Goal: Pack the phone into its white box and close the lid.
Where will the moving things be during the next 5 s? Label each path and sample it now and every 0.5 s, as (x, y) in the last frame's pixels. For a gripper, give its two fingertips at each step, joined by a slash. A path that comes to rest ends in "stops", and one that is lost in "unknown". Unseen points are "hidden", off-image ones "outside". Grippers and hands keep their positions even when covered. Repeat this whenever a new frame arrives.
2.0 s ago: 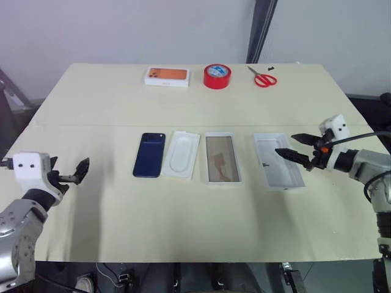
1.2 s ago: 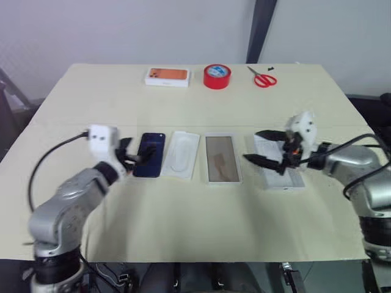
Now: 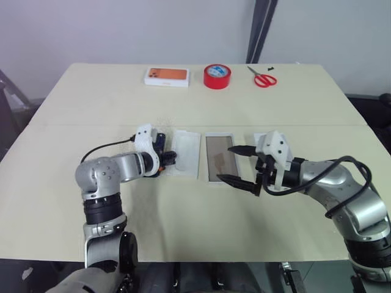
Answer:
white insert tray: (184, 154) (189, 131) (203, 143) (210, 153) (215, 156) (214, 156) (213, 156) (212, 155) (212, 154) (211, 150) (218, 151)
left gripper: (177, 155)/(174, 161) (178, 133)/(176, 137) (193, 143)/(191, 147) (202, 149)/(198, 154) (211, 149)/(200, 156) (187, 161)/(173, 158) (163, 174)/(145, 160) (167, 175)/(148, 162) (167, 176)/(148, 162) (169, 176)/(151, 163) (170, 176)/(152, 162)
right gripper: (216, 175)/(227, 149) (223, 167)/(235, 141) (231, 163)/(244, 138) (240, 169)/(253, 146) (236, 169)/(247, 148) (225, 161)/(232, 149) (215, 153)/(216, 150) (216, 149)/(217, 146) (202, 181)/(206, 164) (206, 178)/(207, 172) (219, 174)/(220, 172)

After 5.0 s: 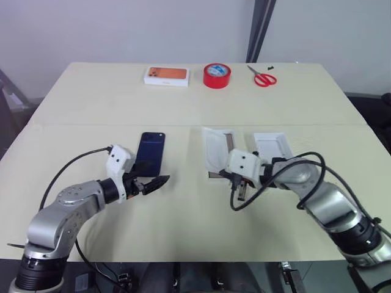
white insert tray: (218, 151) (222, 151) (222, 153) (222, 153) (224, 153) (221, 153) (221, 152) (221, 154) (204, 164) (199, 167) (199, 167)
white box base with brown interior: (222, 155) (222, 154) (222, 154) (222, 154) (222, 154) (222, 154) (221, 154) (221, 156) (204, 166) (200, 168) (200, 168)
left gripper: (170, 176)/(152, 162) (170, 175)/(153, 162) (173, 175)/(155, 162) (174, 177)/(156, 164) (173, 177)/(155, 165) (182, 201)/(169, 178) (180, 204)/(167, 181) (178, 200)/(164, 179) (155, 195)/(139, 176) (144, 172)/(130, 165) (140, 148)/(129, 154)
right gripper: (219, 174)/(220, 172) (227, 173)/(229, 170) (220, 151)/(221, 149) (213, 145)/(214, 142) (218, 148)/(219, 145) (221, 194)/(223, 176) (219, 184)/(222, 166) (218, 182)/(220, 176) (201, 196)/(201, 187) (182, 185)/(184, 171) (166, 160)/(167, 157)

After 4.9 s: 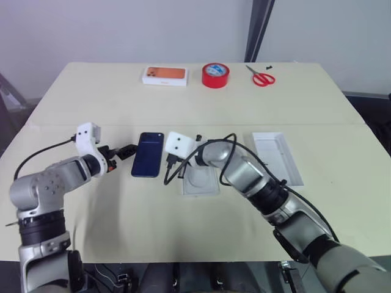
dark blue phone: (149, 155) (149, 155) (150, 154) (148, 153) (148, 147) (176, 158) (195, 169) (187, 174) (188, 171) (195, 172) (197, 173)
left gripper: (138, 147)/(126, 153) (149, 153)/(137, 159) (152, 155)/(142, 161) (148, 154)/(143, 159) (145, 150)/(142, 154) (171, 161)/(169, 165) (192, 169)/(189, 173) (187, 169)/(182, 176) (189, 161)/(181, 172) (198, 164)/(186, 173) (196, 179)/(179, 179)
right gripper: (167, 160)/(169, 157) (160, 162)/(161, 159) (160, 164)/(161, 161) (160, 166)/(161, 163) (171, 156)/(172, 153) (197, 157)/(198, 155) (214, 161)/(215, 159) (214, 163)/(215, 161) (208, 168)/(210, 166) stops

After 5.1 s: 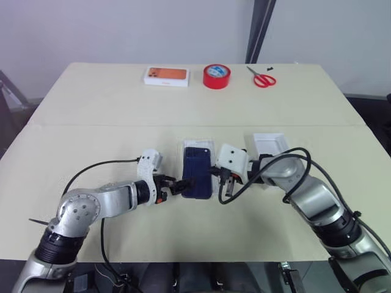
dark blue phone: (197, 173) (197, 173) (198, 173) (199, 167) (200, 166) (200, 166) (208, 168) (231, 178) stops
white box base with brown interior: (200, 168) (200, 168) (200, 168) (200, 168) (200, 168) (200, 168) (208, 169) (231, 179) stops
white box lid with blue phone picture: (279, 161) (279, 161) (279, 161) (279, 161) (279, 161) (279, 161) (279, 161) (279, 161) (279, 161) (279, 161) (255, 145)
left gripper: (195, 183)/(177, 181) (178, 191)/(163, 178) (164, 201)/(152, 175) (163, 207)/(152, 181) (166, 194)/(152, 170) (167, 167)/(166, 165) (191, 168)/(189, 167) (213, 178)/(211, 176) (212, 180)/(211, 178) (203, 180)/(202, 178) (189, 166)/(188, 165)
right gripper: (208, 171)/(209, 169) (205, 189)/(206, 187) (199, 210)/(200, 208) (195, 197)/(196, 195) (199, 184)/(200, 182) (222, 162)/(224, 161) (223, 167)/(224, 165) (247, 176)/(248, 174) (254, 175)/(256, 173) (256, 171)/(258, 168) (243, 155)/(245, 154)

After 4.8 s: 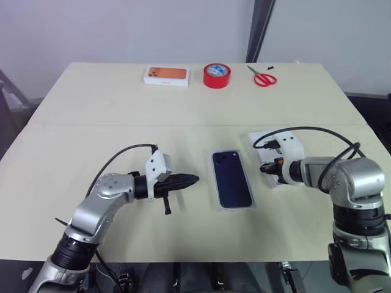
white box lid with blue phone picture: (277, 159) (222, 124) (206, 157) (211, 173) (219, 175) (227, 176) (235, 181) stops
left gripper: (199, 179)/(198, 177) (174, 148)/(172, 146) (183, 165)/(181, 163) (208, 176)/(206, 174) (201, 169)/(199, 167) (202, 174)/(200, 172) (214, 185)/(213, 183) stops
right gripper: (260, 169)/(261, 167) (217, 133)/(220, 135) (204, 149)/(207, 151) (225, 158)/(231, 156) (246, 161)/(250, 158) (249, 168)/(250, 165) (251, 174)/(253, 171) stops

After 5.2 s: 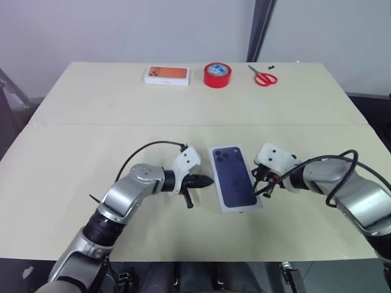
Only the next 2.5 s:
left gripper: (214, 182)/(212, 180) (211, 172)/(209, 170) (208, 161)/(206, 160) (202, 146)/(200, 144) (182, 140)/(180, 138) (155, 143)/(153, 141)
right gripper: (252, 173)/(253, 170) (254, 169)/(256, 166) (257, 164)/(258, 163) (256, 160)/(258, 158) (259, 150)/(260, 148) (266, 140)/(268, 138)

